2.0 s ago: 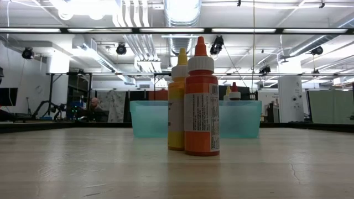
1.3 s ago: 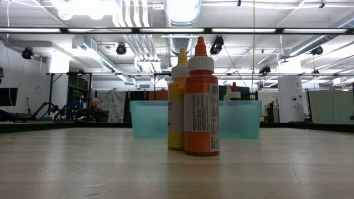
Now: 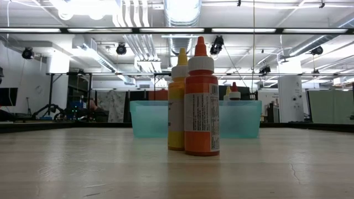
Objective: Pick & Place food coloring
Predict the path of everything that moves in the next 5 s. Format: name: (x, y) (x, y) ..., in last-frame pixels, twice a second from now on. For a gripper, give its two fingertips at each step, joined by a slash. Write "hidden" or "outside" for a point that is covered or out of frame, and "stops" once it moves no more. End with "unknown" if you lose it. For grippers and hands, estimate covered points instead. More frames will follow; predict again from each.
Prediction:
green food coloring bottle: hidden hidden (183, 0) (199, 4) (209, 21) (217, 56) (232, 80) (242, 91) (243, 92) (231, 83) (223, 77)
robot's right gripper: outside outside outside outside (215, 8)/(216, 15) (218, 45)/(219, 50) (233, 66)/(233, 70) (245, 77)/(245, 80) (244, 78)/(244, 80) (237, 70)/(236, 73) (226, 66)/(219, 67)

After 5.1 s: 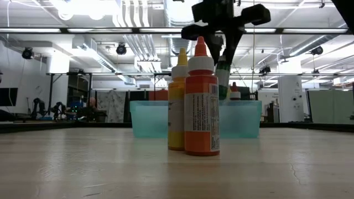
green food coloring bottle: (222, 76) (230, 83) (235, 96) (239, 103) (240, 106) (241, 108) stops
robot's right gripper: (227, 65)/(219, 66) (234, 71)/(225, 72) (241, 84)/(232, 85) (243, 92)/(234, 93) (247, 98)/(238, 98) (249, 98)/(234, 98) (244, 93)/(227, 93) (222, 63)/(208, 62) (206, 18)/(202, 20) outside outside

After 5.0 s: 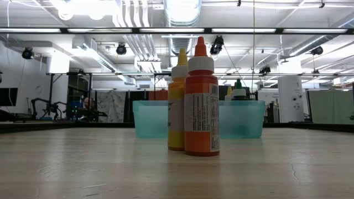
robot's left gripper: outside outside outside outside outside outside outside outside outside outside (153, 2)/outside

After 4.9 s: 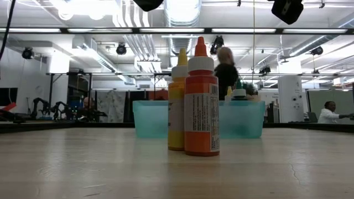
robot's left gripper: outside (170, 0)/outside (176, 10)/outside (189, 25)/(159, 11) (192, 44)/(160, 33) (195, 59)/(165, 51) (195, 69)/(169, 63) (194, 70)/(172, 65) (184, 79)/(161, 74) (192, 69)/(170, 63) (188, 67)/(171, 61)

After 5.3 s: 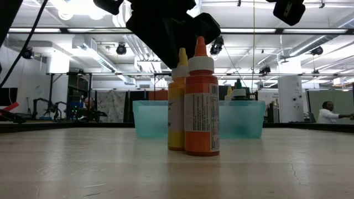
yellow food coloring bottle: (182, 104) (179, 103) (197, 65) (211, 49) (205, 61) (198, 75) (190, 92) (190, 100) (191, 104) (186, 101) (187, 93)
robot's left gripper: (188, 67)/(171, 61) (182, 73)/(171, 70) (199, 39)/(192, 36) (208, 34)/(205, 32) (203, 45)/(201, 43) (193, 64)/(192, 62) (189, 79)/(188, 78) (189, 89)/(188, 88) (190, 95)/(189, 94) (181, 92)/(181, 90) (179, 76)/(178, 73)

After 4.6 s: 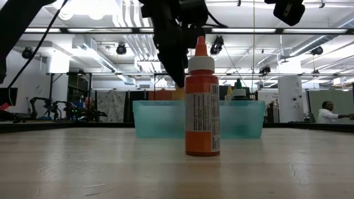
yellow food coloring bottle: (184, 99) (188, 91) (191, 83) (194, 91) hidden hidden hidden hidden (192, 107) hidden hidden
robot's left gripper: (180, 87)/(180, 86) (178, 72)/(177, 70) (185, 65)/(185, 62) (189, 77)/(189, 75) (192, 87)/(192, 86) (193, 89)/(192, 88) (192, 90)/(192, 88) (191, 91)/(190, 89) (189, 95)/(188, 93) (189, 89)/(188, 85) (187, 54)/(186, 47)

